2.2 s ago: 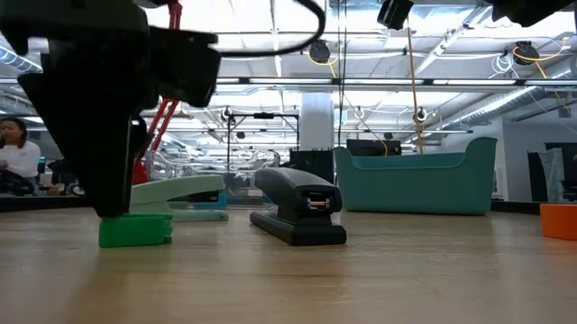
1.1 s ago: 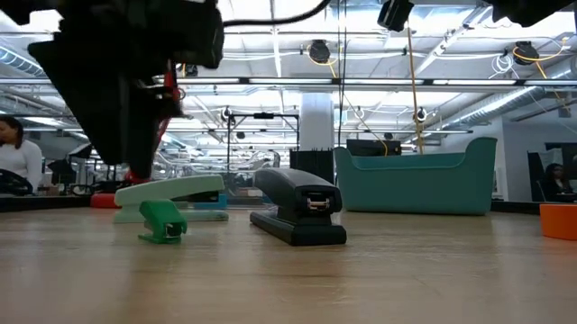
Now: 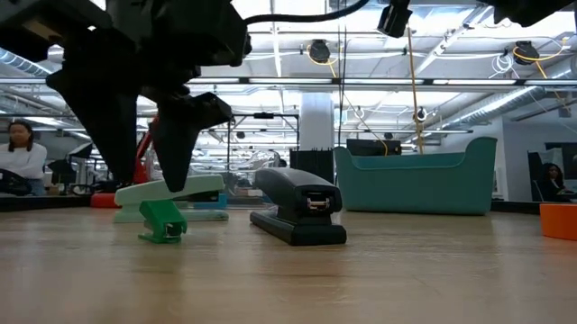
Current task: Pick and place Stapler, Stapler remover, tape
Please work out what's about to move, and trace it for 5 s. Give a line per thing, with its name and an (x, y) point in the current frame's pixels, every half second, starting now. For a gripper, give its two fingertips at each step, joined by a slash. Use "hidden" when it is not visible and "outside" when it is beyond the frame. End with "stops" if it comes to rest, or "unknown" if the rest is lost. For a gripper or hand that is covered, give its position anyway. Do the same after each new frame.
small green stapler: (163, 221) (163, 221) (162, 221) (161, 221) (160, 221) (158, 222) (156, 222) (156, 222) (159, 222) (169, 152) (178, 81)
robot's left gripper: (180, 191)/(133, 183) (185, 196)/(137, 188) (172, 195)/(115, 188) (168, 215)/(108, 211) (158, 214)/(124, 210) (155, 213)/(129, 209) (161, 211)/(138, 206) (157, 222)/(132, 219) (155, 223)/(140, 221) (166, 207)/(156, 203) (169, 52)/(163, 29)

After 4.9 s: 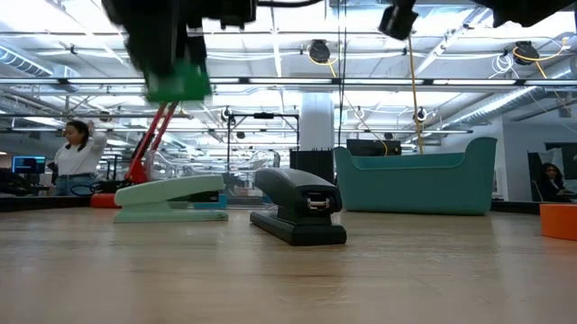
robot's left gripper: (172, 94)/(166, 78) outside outside outside outside outside outside outside outside outside outside

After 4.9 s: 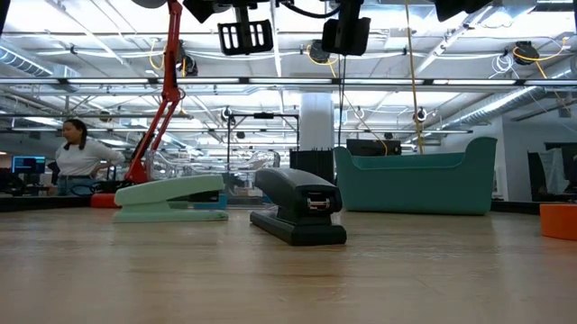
small green stapler: hidden hidden hidden (324, 85) (379, 131) (398, 153) hidden hidden hidden hidden hidden
robot's left gripper: outside outside outside outside (277, 21)/outside (297, 39)/(302, 11) (298, 42)/(303, 14) (296, 37)/(301, 7) (293, 34)/(298, 2) (292, 31)/outside (298, 25)/outside
robot's right gripper: outside outside outside (311, 63)/(315, 76) (385, 127)/(391, 130) (389, 148)/(394, 149) (374, 177)/(379, 178) (374, 185)/(379, 185) (370, 181)/(375, 181) (372, 192)/(378, 192) (373, 193)/(379, 193)

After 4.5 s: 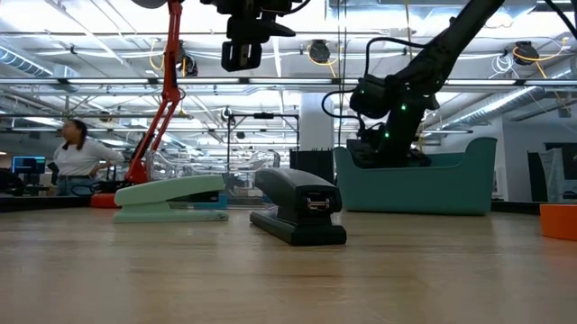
robot's left gripper: (292, 31)/outside (298, 25)/outside (301, 21)/outside (303, 20)/outside (309, 16)/outside (320, 5)/outside outside outside outside stops
robot's right gripper: (372, 192)/(378, 192) (373, 193)/(379, 193) (372, 205)/(378, 205) (370, 203)/(382, 203) (361, 178)/(374, 180) (344, 104)/(354, 116) (353, 23)/(359, 50) outside/(367, 28) outside/(451, 0) outside outside

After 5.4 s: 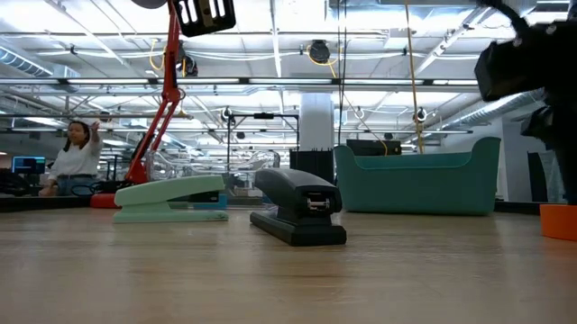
orange tape roll: (570, 221) (570, 221) (550, 222) (550, 222) (551, 222) (539, 217) (473, 189) hidden hidden hidden hidden
robot's left gripper: outside outside (257, 23)/outside (241, 6)/outside (227, 24)/outside (219, 28)/outside (223, 26)/outside (235, 36)/(242, 13) outside outside outside
robot's right gripper: outside outside outside/(368, 2) (483, 108)/(483, 120) outside/(562, 214) (573, 248)/(565, 254) (520, 235)/(522, 240) outside outside outside outside

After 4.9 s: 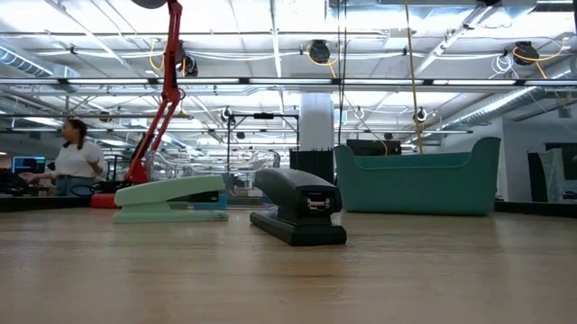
orange tape roll: hidden hidden hidden hidden hidden (228, 92) (209, 143) (196, 167) hidden hidden hidden
robot's left gripper: outside outside outside outside (230, 42)/(232, 38) (226, 108)/(229, 106) (202, 165)/(205, 165) (196, 170)/(196, 170) (205, 184)/(205, 185) stops

